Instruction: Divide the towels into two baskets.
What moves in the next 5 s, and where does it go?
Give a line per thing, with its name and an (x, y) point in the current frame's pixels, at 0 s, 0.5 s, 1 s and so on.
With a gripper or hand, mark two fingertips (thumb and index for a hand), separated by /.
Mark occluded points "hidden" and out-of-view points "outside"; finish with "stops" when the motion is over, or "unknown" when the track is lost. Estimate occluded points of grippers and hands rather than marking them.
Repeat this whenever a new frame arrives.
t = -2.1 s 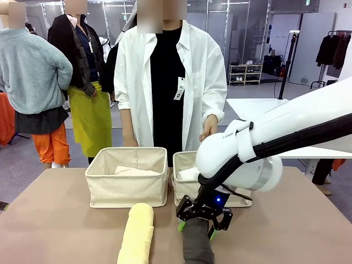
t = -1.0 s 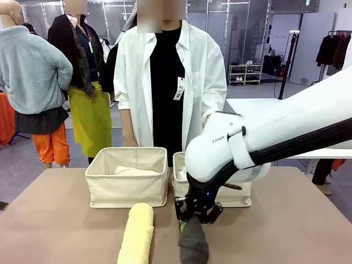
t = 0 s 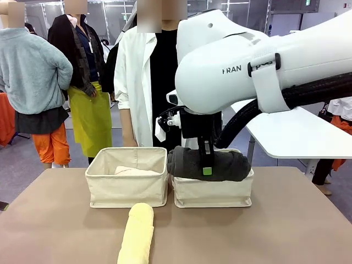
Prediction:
dark gray rolled towel: (208, 164) (211, 160) (213, 155) (211, 165) (209, 178) (209, 188) stops
hand on the right: (198, 141)/(198, 148) (197, 141)/(198, 149) (197, 141)/(198, 150) (197, 145)/(198, 153) (196, 150)/(198, 158) (194, 155)/(198, 162) (193, 156)/(197, 163) (193, 157)/(196, 164) (193, 157)/(197, 164) (193, 157)/(197, 164) (197, 157)/(201, 164)
robot's right gripper: (206, 163)/(207, 173) (211, 162)/(212, 171) (211, 153)/(213, 161) (206, 157)/(211, 170) (206, 155)/(212, 170) (207, 154)/(213, 170) (207, 155)/(213, 170) (216, 148)/(219, 163) (264, 162)/(258, 173) (306, 186)/(310, 181) outside

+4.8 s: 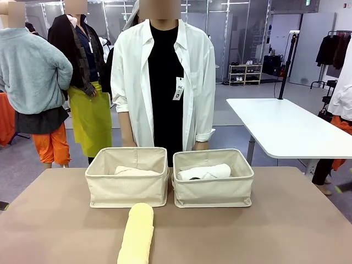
hand on the left: (136, 156)/(131, 163) (140, 147)/(134, 155) (143, 139)/(137, 147) (137, 140)/(127, 153) (136, 141)/(126, 155) (133, 138)/(123, 153) (128, 136)/(118, 154) (125, 136)/(117, 155) (123, 136)/(116, 156) (127, 137)/(118, 156) (127, 138)/(118, 157)
hand on the right: (194, 157)/(197, 164) (202, 157)/(205, 164) (210, 157)/(213, 164) (213, 155)/(216, 163) (213, 156)/(216, 163) (200, 157)/(204, 164) (194, 157)/(197, 164) (194, 157)/(197, 164) (195, 157)/(198, 164) stops
robot's left gripper: outside/(5, 208) outside/(5, 208) outside/(5, 208) outside/(5, 208) outside/(7, 208) (46, 203)/(45, 215) (93, 193)/(80, 201) (133, 216)/(115, 217) (143, 227)/(121, 226) (147, 235)/(125, 237) (149, 233)/(134, 236)
robot's right gripper: (343, 191)/outside outside outside stops

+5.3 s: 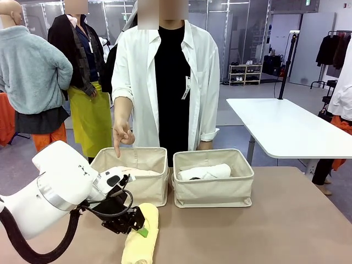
yellow rolled towel: (141, 236) (140, 229) (118, 196) (99, 168) (102, 160) (116, 151) (124, 151) (125, 160) hidden hidden hidden
hand on the left: (128, 137)/(119, 157) (129, 135)/(120, 156) (128, 136)/(119, 155) (128, 136)/(118, 155) (128, 135)/(119, 154) (130, 135)/(120, 154) (131, 136)/(123, 154) (133, 138)/(127, 154) (137, 153)/(132, 160) (136, 153)/(131, 160) (134, 153)/(130, 160)
robot's left gripper: (143, 236)/(143, 236) (146, 224)/(140, 226) (119, 185)/(116, 184) (102, 166)/(104, 161) (102, 150)/(105, 144) (115, 137)/(119, 131) (124, 150)/(128, 145) (122, 160)/(131, 147) (120, 156)/(128, 142) (123, 159)/(131, 145) (123, 157)/(131, 143)

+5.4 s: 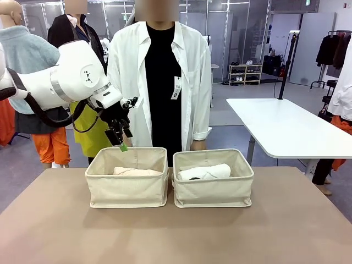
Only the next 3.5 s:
robot's left gripper: (124, 151)/(130, 137) (124, 151)/(130, 137) (126, 149)/(132, 136) (98, 143)/(99, 136) (27, 143)/(33, 152) outside outside outside

